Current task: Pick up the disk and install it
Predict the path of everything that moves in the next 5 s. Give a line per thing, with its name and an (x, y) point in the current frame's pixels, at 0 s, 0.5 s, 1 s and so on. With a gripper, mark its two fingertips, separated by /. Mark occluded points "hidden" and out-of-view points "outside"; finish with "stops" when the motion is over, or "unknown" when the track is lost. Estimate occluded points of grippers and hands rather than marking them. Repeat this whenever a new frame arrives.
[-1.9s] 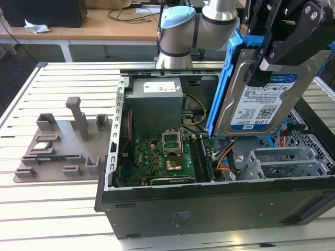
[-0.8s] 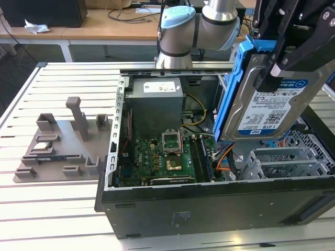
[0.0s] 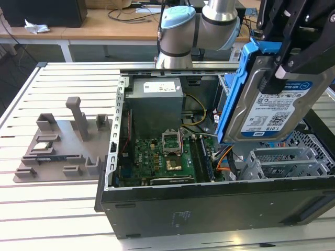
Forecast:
hard disk in blue caddy: (282, 94) (294, 95) (307, 97) (319, 98) (332, 99) (332, 100) (333, 100) (333, 100) (334, 100) (333, 102) (332, 105)
black robot gripper: (270, 92)/(265, 82) (286, 92)/(281, 82) (301, 93)/(296, 83) (317, 93)/(312, 83) (333, 94)/(327, 84) (334, 94)/(328, 84) (334, 94)/(328, 84) (334, 94)/(329, 84) (334, 94)/(329, 84) (334, 96)/(328, 87) (333, 100)/(327, 90)

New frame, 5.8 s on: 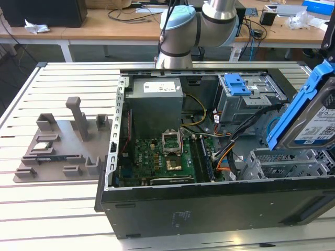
hard disk in blue caddy: (330, 110) (327, 114) (323, 117) (320, 120) (317, 122) (315, 123) (314, 123) (312, 124) (310, 126) (307, 128) (304, 130)
black robot gripper: (331, 107)/(325, 97) (328, 110)/(322, 100) (324, 113)/(318, 103) (320, 116)/(315, 107) (317, 118)/(312, 109) (315, 119)/(310, 110) (313, 120)/(308, 110) (311, 120)/(306, 111) (309, 122)/(304, 112) (307, 124)/(302, 114) (305, 126)/(300, 117)

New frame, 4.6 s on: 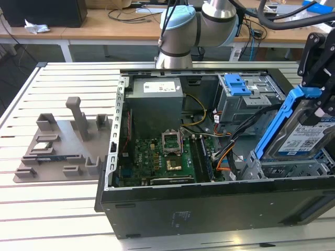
hard disk in blue caddy: (307, 128) (303, 131) (299, 134) (294, 138) (289, 142) (282, 151) (274, 161) (272, 164) (271, 167) (269, 170) (267, 173)
black robot gripper: (307, 124)/(301, 115) (304, 127)/(300, 117) (302, 130)/(297, 121) (299, 135)/(294, 126) (296, 139)/(292, 130) (297, 141)/(288, 126) (298, 142)/(285, 121) (296, 140)/(286, 124) (294, 138)/(287, 126) (293, 136)/(288, 128) (291, 134)/(288, 130)

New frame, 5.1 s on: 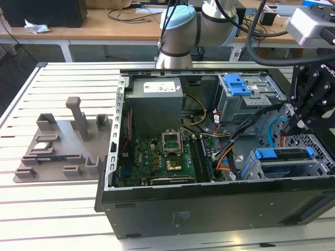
black robot gripper: (291, 134)/(288, 131) (293, 130)/(291, 127) (296, 128)/(294, 124) (301, 119)/(299, 116) (308, 110)/(305, 106) (312, 103)/(309, 100) (316, 97)/(314, 94) (317, 96)/(315, 92) (318, 94)/(316, 90) (319, 93)/(317, 88) (318, 90)/(315, 86)

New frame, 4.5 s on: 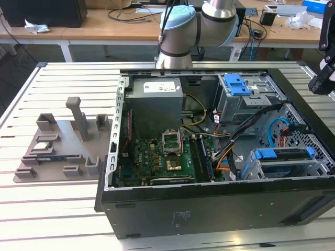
black robot gripper: (319, 93)/(317, 88) (318, 90)/(315, 86) (317, 91)/(315, 87) (317, 94)/(315, 90) (319, 96)/(317, 92) (321, 98)/(319, 94) (322, 99)/(320, 96) (323, 100)/(320, 97) (323, 102)/(321, 98) stops

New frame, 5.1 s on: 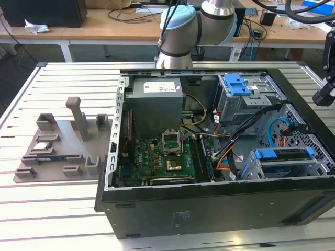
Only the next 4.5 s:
black robot gripper: (322, 104)/(320, 100) (319, 109)/(317, 106) (317, 114)/(315, 110) (315, 117)/(312, 113) (314, 118)/(311, 114) (313, 119)/(311, 115) (312, 121)/(309, 116) (310, 124)/(305, 117) (308, 127)/(301, 117) (305, 130)/(298, 118)

